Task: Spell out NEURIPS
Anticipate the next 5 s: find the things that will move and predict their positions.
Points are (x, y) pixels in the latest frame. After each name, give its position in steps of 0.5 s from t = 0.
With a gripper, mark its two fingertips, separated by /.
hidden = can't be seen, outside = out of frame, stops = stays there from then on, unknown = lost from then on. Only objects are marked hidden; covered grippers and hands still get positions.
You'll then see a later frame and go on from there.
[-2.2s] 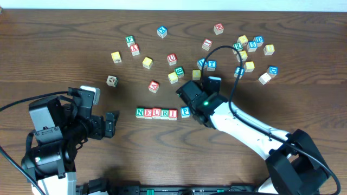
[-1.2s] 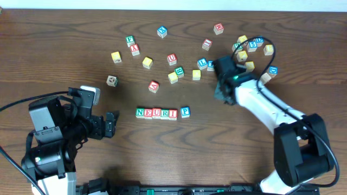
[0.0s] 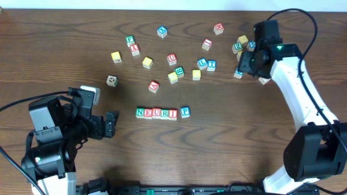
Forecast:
right gripper: (245, 68)/(260, 68) (246, 66)/(261, 66) (250, 63)/(264, 63) (248, 63)/(262, 63) (245, 63)/(259, 63) (244, 65)/(256, 65) (245, 65)/(256, 65) (245, 65)/(255, 65) (245, 65)/(254, 65) (247, 61)/(256, 61) (253, 51)/(263, 51)

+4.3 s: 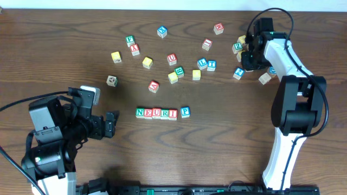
right gripper: (245, 66)/(254, 66) (251, 55)/(260, 55) (257, 45)/(267, 45) (247, 64)/(258, 64) (221, 109)/(231, 109) (207, 111)/(216, 111) (200, 110)/(209, 110) (194, 109)/(203, 109) (189, 108)/(198, 108) (188, 109)/(196, 108) (187, 110)/(195, 109)

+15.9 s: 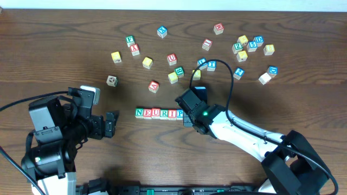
left gripper: (79, 123)/(110, 129) (79, 123)/(110, 129) (79, 123)/(110, 129) (79, 123)/(110, 129) (79, 123)/(110, 129) (79, 123)/(110, 129) (94, 106)/(136, 121) (94, 117)/(134, 140) (101, 100)/(136, 114) (104, 102)/(137, 116) (107, 104)/(138, 117)
right gripper: (184, 115)/(193, 114) (184, 115)/(193, 114) (190, 113)/(202, 112) (205, 105)/(229, 104) (216, 104)/(248, 104) (217, 104)/(252, 104) stops

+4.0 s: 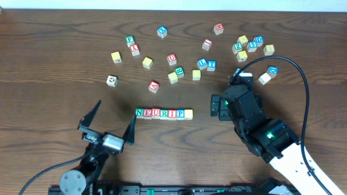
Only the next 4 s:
left gripper: (101, 100)/(136, 114) (104, 102)/(137, 116) (107, 104)/(138, 117) (110, 106)/(139, 119) stops
right gripper: (217, 104)/(252, 104) (217, 104)/(252, 104) (217, 104)/(252, 104) (217, 104)/(252, 104) (232, 91)/(267, 88) (240, 99)/(275, 95) (243, 112)/(277, 108) stops

